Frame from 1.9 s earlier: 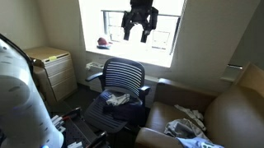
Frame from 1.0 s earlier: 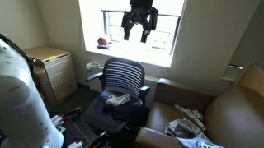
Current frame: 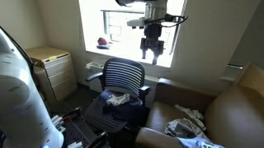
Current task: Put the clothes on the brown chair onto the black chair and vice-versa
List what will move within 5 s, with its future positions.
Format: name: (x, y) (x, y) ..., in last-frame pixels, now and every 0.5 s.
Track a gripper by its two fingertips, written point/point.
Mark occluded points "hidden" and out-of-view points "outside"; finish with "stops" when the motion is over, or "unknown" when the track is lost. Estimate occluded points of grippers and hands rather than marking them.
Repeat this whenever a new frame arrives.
gripper: (155, 65)/(145, 60) (158, 79)/(150, 73) (162, 84)/(156, 78) (166, 108)/(163, 100) (167, 108)/(163, 100) (169, 121)/(162, 112) (174, 126)/(168, 118) (173, 131)/(172, 122) (175, 126)/(175, 118) (172, 133)/(172, 124) (170, 134)/(171, 126)

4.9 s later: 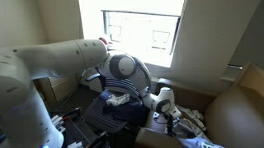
gripper: (171, 134)/(171, 125) (170, 135)/(172, 128) (169, 133)/(170, 131) (174, 120)/(174, 120) (173, 125)/(173, 121) (178, 128)/(180, 119) (178, 128)/(179, 120) (176, 130)/(178, 121) (171, 130)/(172, 121) (173, 132)/(175, 123) (171, 133)/(173, 124)

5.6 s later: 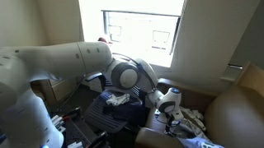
grey shorts: (185, 131) (185, 131) (185, 131) (185, 131) (183, 122) (181, 107) (175, 72) (158, 54) (115, 40) (114, 49) (113, 59)
gripper: (167, 132)/(170, 123) (172, 134)/(174, 124) (173, 133)/(174, 127) (174, 130)/(174, 129) (182, 107)/(182, 107) (183, 74)/(183, 74) (181, 40)/(181, 40) (156, 15)/(156, 15) (125, 0)/(125, 0) (126, 11)/(126, 11) (124, 32)/(124, 31)

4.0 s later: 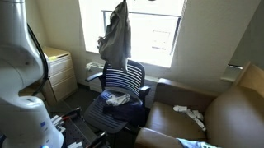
grey shorts: (115, 40) (114, 49) (113, 59) (110, 63) (107, 61) (97, 62) (97, 60) (88, 65) (87, 65) (89, 63) (100, 54)
gripper: (125, 0)/(125, 0) (126, 11)/(126, 11) (124, 32)/(124, 31) (111, 24)/(111, 24) (103, 27)/(103, 27) (95, 27)/(95, 27) (92, 28)/(92, 28) (81, 32)/(81, 32) (81, 32)/(80, 32) (86, 31)/(86, 31) (99, 21)/(99, 21)

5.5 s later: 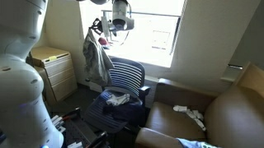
grey shorts: (97, 60) (88, 62) (90, 67) (95, 62) (96, 63) (97, 63) (95, 69) (92, 82) (90, 99) (88, 113) (88, 113)
gripper: (89, 29)/(89, 29) (78, 30)/(78, 30) (85, 36)/(85, 36) (92, 33)/(92, 33) (91, 35)/(91, 35) (93, 37)/(93, 37) (94, 40)/(93, 38) (97, 46)/(94, 42) (102, 47)/(96, 40) (109, 55)/(101, 47) (115, 53)/(106, 46)

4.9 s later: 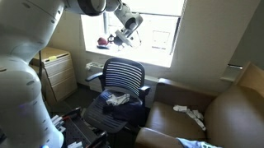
gripper: (115, 53)/(107, 46) (119, 64)/(110, 58) (123, 72)/(114, 65) (126, 82)/(116, 79) (129, 84)/(118, 82) (129, 90)/(119, 89) (129, 99)/(118, 98) (127, 104)/(116, 104) (122, 112)/(111, 112) (123, 115)/(113, 114) (122, 117)/(112, 116)

